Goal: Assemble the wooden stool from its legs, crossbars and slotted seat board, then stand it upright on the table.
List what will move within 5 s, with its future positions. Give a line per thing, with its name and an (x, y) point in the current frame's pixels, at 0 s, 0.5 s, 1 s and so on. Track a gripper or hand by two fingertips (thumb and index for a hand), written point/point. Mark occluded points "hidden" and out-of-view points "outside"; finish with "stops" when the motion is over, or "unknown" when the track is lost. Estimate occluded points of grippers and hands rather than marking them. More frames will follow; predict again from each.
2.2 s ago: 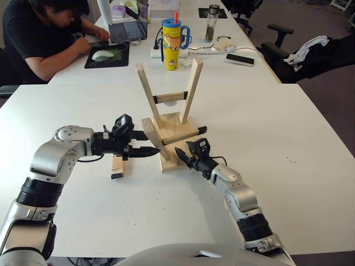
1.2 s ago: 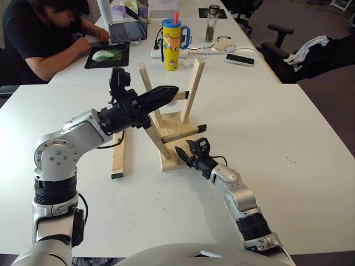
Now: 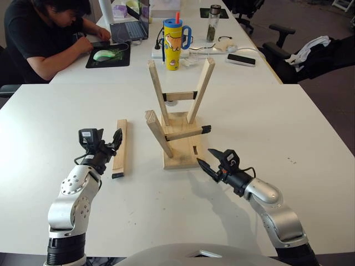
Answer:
wooden stool assembly: (179, 120) (175, 120) (171, 119) (172, 118) (173, 117) stops
slotted wooden leg: (119, 149) (119, 149) (119, 149) (122, 108) (124, 67) (126, 27) (193, 97) (225, 148) (222, 163) (221, 163) (244, 160)
left gripper: (103, 129)/(120, 128) (108, 145)/(122, 143) (113, 161)/(124, 158) (118, 109)/(130, 107) (123, 56)/(136, 56) (129, 3)/(141, 4) (171, 95)/(183, 105) (192, 156)/(202, 170) (191, 169)/(200, 183) (190, 170)/(199, 183) (190, 155)/(200, 172)
right gripper: (196, 158)/(208, 149) (189, 163)/(201, 154) (183, 168)/(193, 160) (186, 169)/(197, 159) (190, 169)/(201, 158) (193, 170)/(205, 157) (221, 154)/(229, 148) (249, 144)/(242, 143) (249, 143)/(236, 139) (244, 146)/(236, 143) (261, 146)/(258, 142)

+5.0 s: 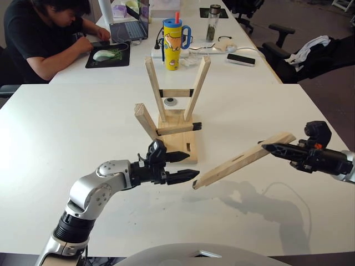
wooden stool assembly: (174, 115) (174, 115) (171, 115) (168, 114) (169, 112) (170, 111) (166, 110) (164, 110) (161, 110) (158, 110) (156, 112)
slotted wooden leg: (244, 160) (254, 130) (234, 126) (219, 124) (211, 121) (208, 119) (201, 117) (200, 117) (189, 115) (184, 117) (179, 119)
left gripper: (190, 155)/(200, 172) (180, 152)/(185, 171) (172, 151)/(174, 172) (167, 151)/(168, 172) (168, 152)/(169, 172) (170, 152)/(173, 172) (174, 151)/(180, 170) (166, 147)/(176, 158) (164, 147)/(173, 158) (162, 147)/(171, 158) (161, 149)/(169, 159)
right gripper: (261, 146)/(258, 142) (268, 119)/(267, 114) (246, 116)/(246, 109) (228, 116)/(228, 107) (217, 115)/(217, 105) (212, 115)/(211, 103) (204, 115)/(202, 103) (203, 115)/(202, 103) (187, 109)/(190, 98) (181, 112)/(184, 100) (175, 115)/(178, 103)
hand on the right: (103, 37)/(108, 39) (103, 37)/(109, 39) (101, 38)/(107, 40) (100, 38)/(106, 40) (103, 38)/(109, 40) (105, 38)/(110, 40) (104, 38)/(110, 40) (101, 38)/(106, 40) (100, 38)/(106, 40) (98, 40)/(104, 42) (97, 44)/(103, 46)

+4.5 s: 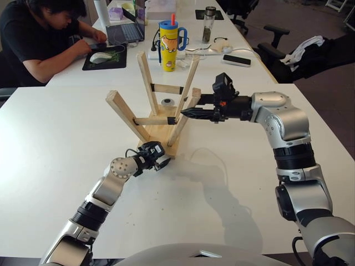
wooden stool assembly: (158, 110) (156, 112) (155, 114) (151, 112) (153, 111) (151, 110) (150, 111) (151, 110) (154, 108) (155, 107) (163, 109)
slotted wooden leg: (184, 117) (179, 119) (175, 122) (168, 120) (170, 119) (168, 119) (167, 119) (168, 118) (170, 117) (172, 115) (187, 113)
left gripper: (162, 147)/(171, 158) (161, 149)/(169, 159) (159, 150)/(167, 160) (158, 149)/(166, 160) (131, 110)/(143, 119) (146, 106)/(153, 118) (155, 107)/(158, 118) (131, 80)/(136, 85) (88, 36)/(95, 31) (111, 118)/(114, 119) (135, 143)/(138, 145)
right gripper: (181, 112)/(184, 100) (175, 115)/(178, 103) (169, 119)/(172, 106) (161, 115)/(164, 104) (164, 115)/(166, 104) (162, 114)/(165, 103) (160, 114)/(164, 103) (162, 119)/(167, 107) (169, 128)/(177, 115) (185, 134)/(194, 124) (187, 140)/(197, 132)
hand on the left: (88, 45)/(92, 50) (88, 49)/(92, 54) (89, 53)/(92, 58) (90, 53)/(93, 58) (94, 52)/(98, 57) (93, 52)/(96, 56) (92, 52)/(95, 56) (88, 47)/(91, 52) (79, 39)/(82, 43) (72, 51)/(73, 54) (72, 52)/(73, 54)
hand on the right: (98, 40)/(104, 42) (97, 44)/(103, 46) (97, 48)/(101, 50) (98, 48)/(103, 50) (103, 47)/(108, 49) (98, 47)/(103, 49) (97, 47)/(102, 49) (99, 44)/(104, 46) (101, 38)/(106, 40) (100, 36)/(106, 37) (101, 36)/(107, 37)

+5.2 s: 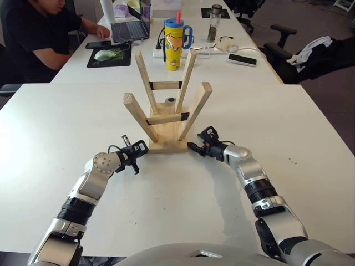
slotted wooden leg: (195, 111) (190, 114) (189, 114) (190, 114) (191, 114) (190, 115) (189, 115) stops
left gripper: (145, 147)/(148, 150) (134, 139)/(136, 140) (160, 137)/(164, 139) (165, 138)/(169, 140) (165, 139)/(168, 141) (165, 139)/(168, 141) (165, 139)/(168, 141) (166, 139)/(168, 141) (158, 134)/(160, 136) (122, 110)/(125, 111) (87, 85)/(89, 85)
right gripper: (187, 143)/(197, 135) (184, 150)/(192, 140) (204, 133)/(214, 128) (225, 66)/(232, 63) (242, 2)/(246, 1) outside (177, 61)/(181, 59) outside (183, 74)/(187, 72) (211, 79)/(214, 78) (239, 84)/(241, 84)
hand on the left: (73, 51)/(74, 54) outside outside outside outside (75, 43)/(78, 48) (99, 35)/(104, 40) (100, 43)/(103, 48) (99, 44)/(102, 49) (100, 43)/(103, 47) (100, 42)/(104, 46)

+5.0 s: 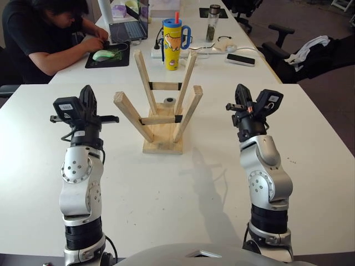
wooden stool assembly: (162, 111) (163, 110) (164, 110) (164, 110) (163, 110) (162, 109) (156, 105) (156, 106) (155, 108) (150, 117) (157, 118)
slotted wooden leg: (187, 114) (189, 113) (191, 112) (191, 111) (190, 111) (189, 110) (184, 102) (182, 102) (175, 106) (145, 123) (177, 121)
left gripper: (87, 85)/(89, 85) (99, 102)/(102, 102) (111, 119)/(115, 119) (118, 122)/(121, 122) (112, 82)/(116, 80) (117, 9)/(122, 8) (125, 42)/(129, 42) (172, 79)/(176, 81) (149, 154)/(152, 156) (125, 147)/(127, 149) (124, 145)/(126, 148)
right gripper: (239, 84)/(241, 84) (235, 79)/(238, 78) (231, 73)/(234, 72) outside (187, 56)/(191, 55) (195, 51)/(198, 50) (224, 32)/(227, 31) (211, 75)/(214, 73) (183, 83)/(186, 80) (151, 108)/(153, 106) (192, 129)/(194, 127)

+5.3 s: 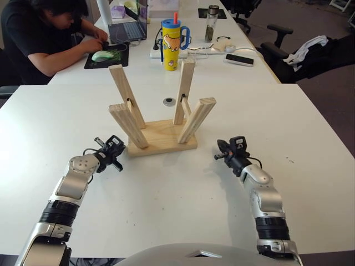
wooden stool assembly: (161, 119) (168, 119) (180, 132) (179, 126) (177, 125) (172, 135) (172, 135) (172, 135) (174, 132) (177, 127) (180, 123)
slotted wooden leg: (196, 120) (203, 121) (220, 139) (216, 111) (206, 105) (200, 112) (200, 112) (200, 112) (203, 114) (207, 118) (211, 122)
left gripper: (123, 145)/(125, 147) (131, 146)/(134, 147) (139, 160)/(141, 162) (136, 156)/(139, 158) (133, 145)/(135, 147) (124, 155)/(127, 161) (128, 155)/(131, 172) (136, 150)/(139, 169) (138, 138)/(141, 150) (135, 123)/(139, 126) (132, 108)/(136, 101)
right gripper: (217, 141)/(219, 140) (202, 142)/(204, 140) (214, 157)/(215, 156) (218, 148)/(219, 146) (222, 141)/(224, 138) (221, 161)/(226, 155) (218, 162)/(223, 146) (214, 160)/(220, 144) (219, 146)/(223, 138) (228, 126)/(232, 127) (238, 106)/(240, 115)

